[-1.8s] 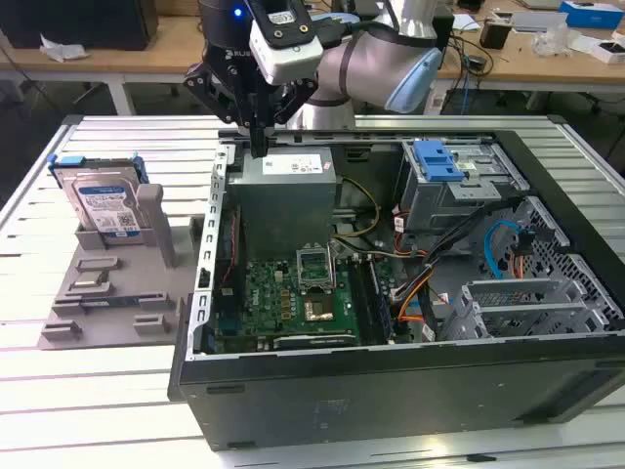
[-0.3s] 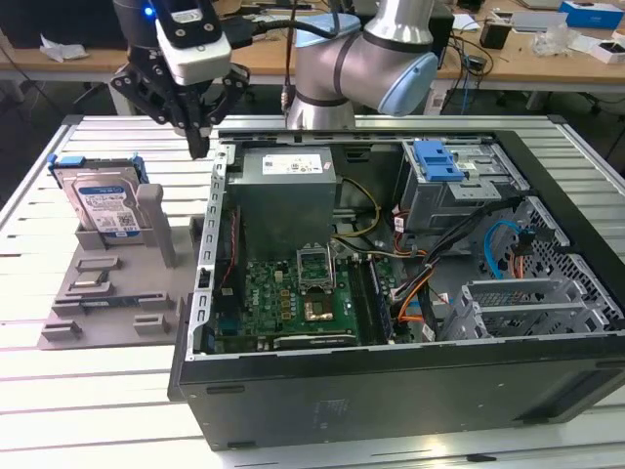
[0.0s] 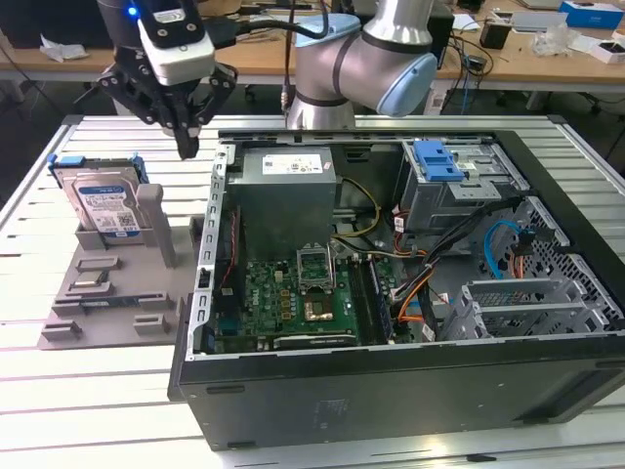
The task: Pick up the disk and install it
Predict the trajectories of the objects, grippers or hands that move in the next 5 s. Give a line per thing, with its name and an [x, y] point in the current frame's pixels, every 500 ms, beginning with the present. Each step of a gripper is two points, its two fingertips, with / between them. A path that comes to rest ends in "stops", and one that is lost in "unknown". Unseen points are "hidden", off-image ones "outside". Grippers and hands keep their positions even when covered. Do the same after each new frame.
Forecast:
gripper: [196, 154]/[196, 154] [183, 155]/[182, 155] [170, 155]/[170, 155] [156, 155]/[156, 155] [145, 155]/[145, 155] [129, 155]/[128, 155] [112, 156]/[112, 156] [96, 156]/[96, 156] [77, 156]/[77, 156] [64, 155]/[64, 155] [54, 152]/[54, 152]

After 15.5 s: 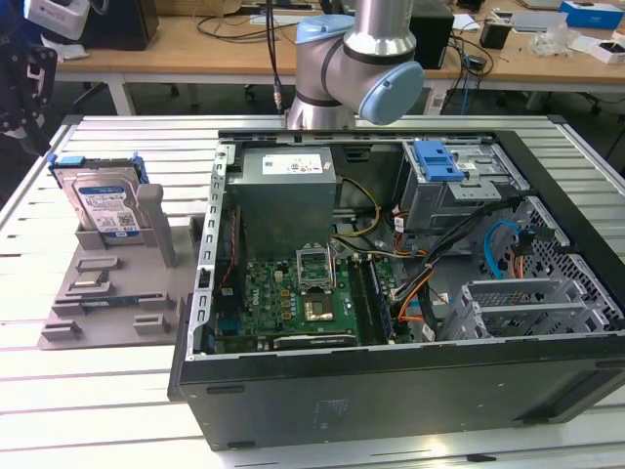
gripper: [40, 150]/[40, 151] [40, 151]/[40, 151] [40, 151]/[39, 151] [39, 151]/[39, 151] [39, 151]/[39, 152] [38, 151]/[38, 152] [38, 152]/[38, 152] [38, 152]/[38, 152] [40, 148]/[36, 156] [43, 141]/[32, 162] [45, 139]/[33, 160]

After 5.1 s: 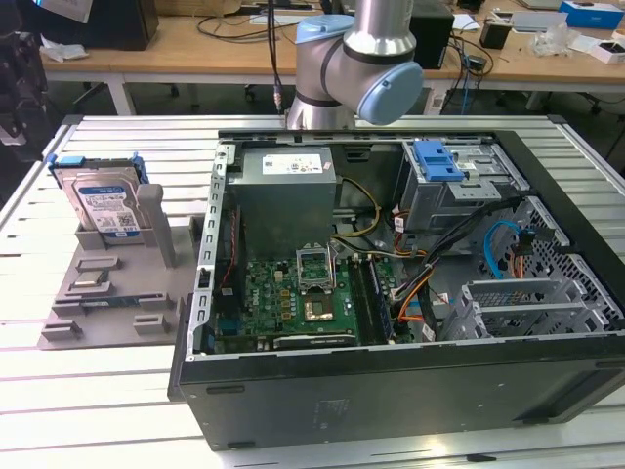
gripper: [46, 138]/[34, 159] [52, 132]/[41, 152] [60, 133]/[50, 152] [71, 136]/[62, 155] [76, 138]/[68, 157] [81, 142]/[73, 160] [83, 148]/[75, 166] [85, 155]/[77, 174] [87, 162]/[80, 180] [90, 169]/[83, 187] [93, 174]/[86, 192]

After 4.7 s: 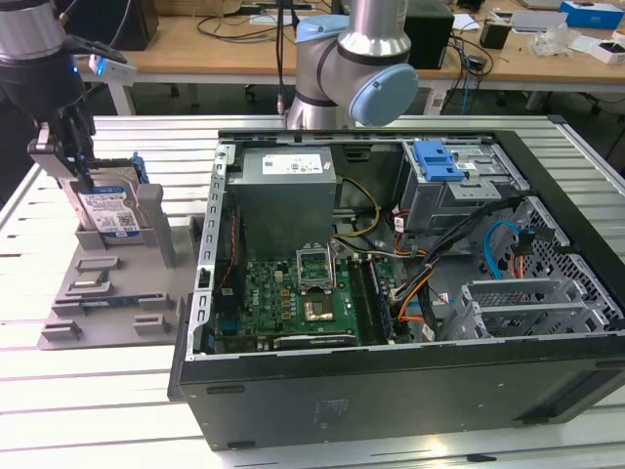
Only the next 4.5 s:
hard disk in blue caddy: [106, 200] [106, 200] [107, 199] [108, 197] [108, 197] [108, 197] [108, 197] [105, 190] [102, 183] [97, 172]
gripper: [91, 171]/[85, 190] [93, 175]/[86, 193] [93, 175]/[86, 193] [92, 178]/[88, 191] [92, 178]/[88, 191] [92, 178]/[88, 191] [92, 178]/[88, 191] [90, 172]/[85, 185] [86, 160]/[81, 173] [82, 149]/[76, 162]

